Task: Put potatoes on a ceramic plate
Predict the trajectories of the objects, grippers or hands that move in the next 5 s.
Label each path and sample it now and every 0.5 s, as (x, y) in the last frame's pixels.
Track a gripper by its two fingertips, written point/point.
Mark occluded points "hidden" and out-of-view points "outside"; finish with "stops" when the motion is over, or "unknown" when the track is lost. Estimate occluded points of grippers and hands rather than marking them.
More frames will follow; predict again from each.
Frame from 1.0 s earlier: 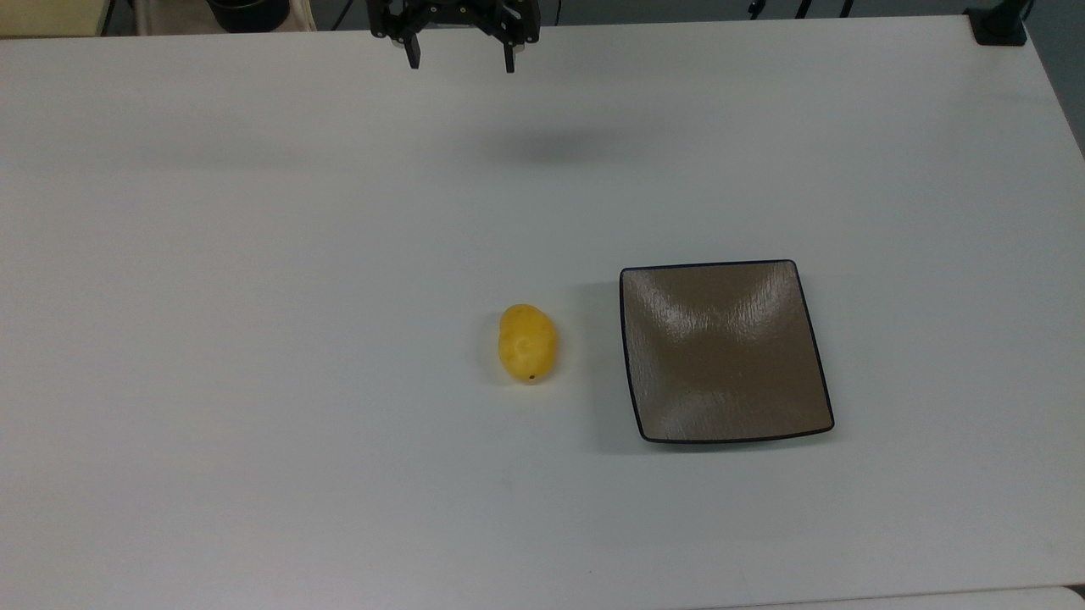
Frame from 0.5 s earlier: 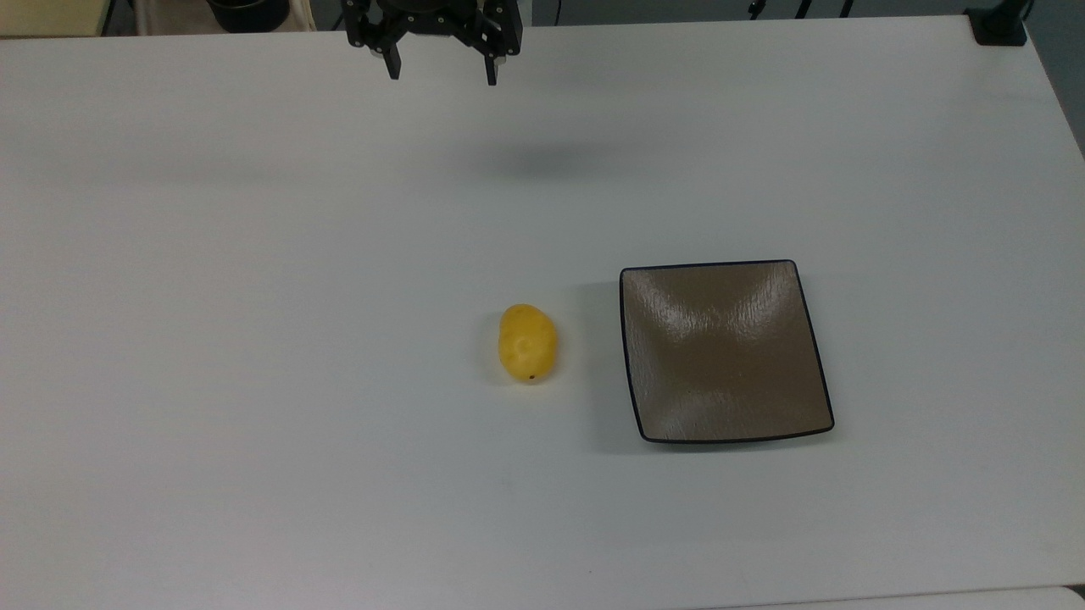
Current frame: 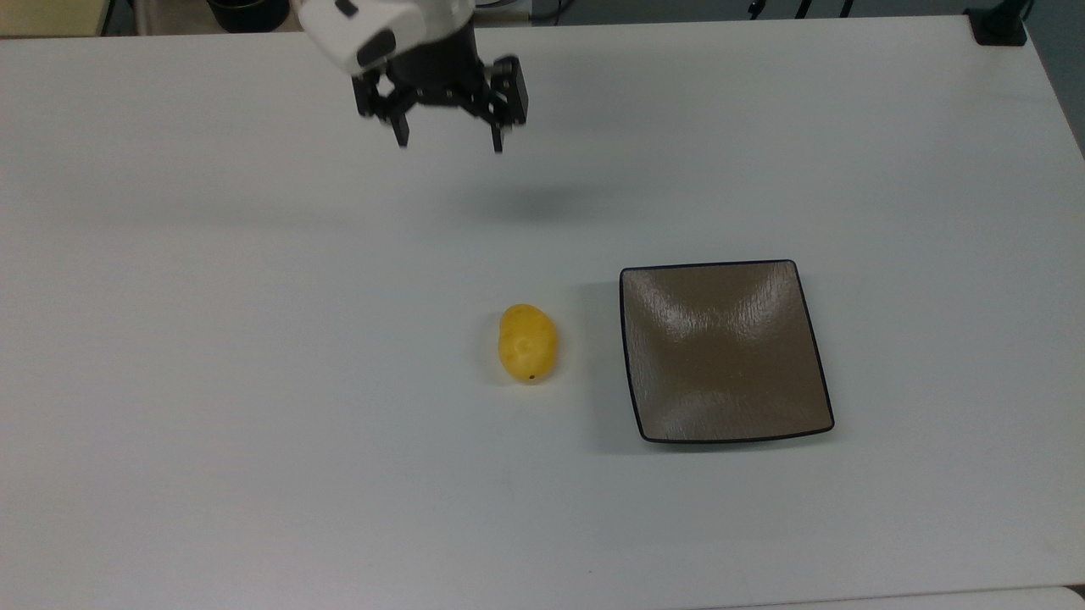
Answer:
yellow potato: (527, 344) (527, 344) (527, 344) (526, 344) (523, 344) (514, 347) (520, 342) (619, 321) (718, 337) (747, 363) (697, 345)
gripper: (407, 134)/(494, 140) (441, 239)/(522, 249) (457, 295)/(534, 310) (469, 322)/(544, 339) (478, 325)/(552, 341) (488, 334)/(542, 345) (492, 330)/(549, 345) (604, 313)/(664, 321) (632, 307)/(712, 312) (630, 308)/(712, 314) (592, 255)/(671, 263)

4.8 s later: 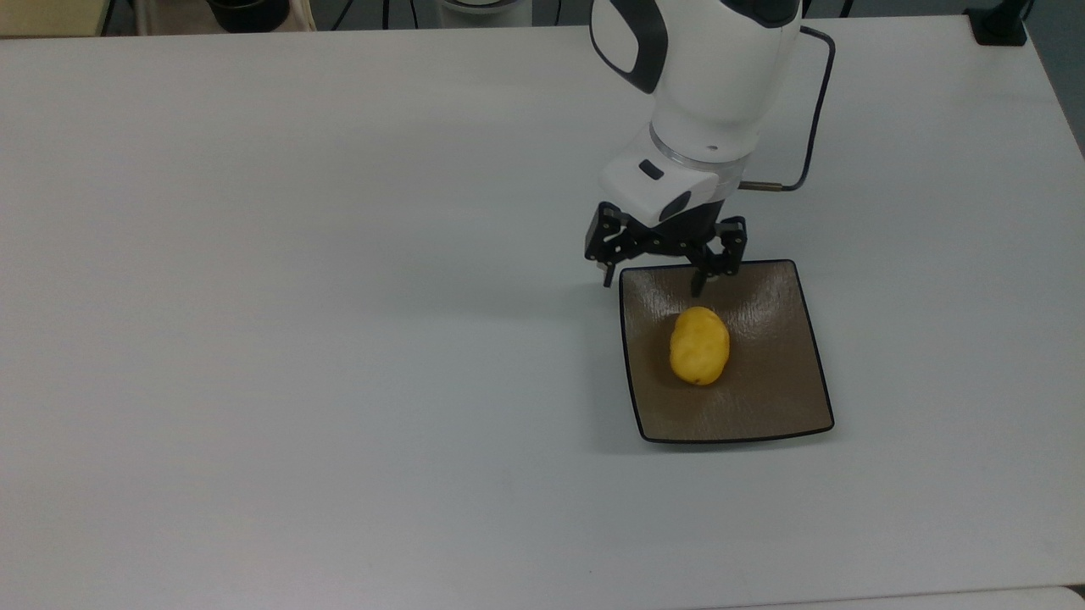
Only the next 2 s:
gripper: (610, 279)/(690, 289) (533, 189)/(613, 195) (443, 93)/(528, 104) (383, 46)/(470, 57) (361, 34)/(451, 45)

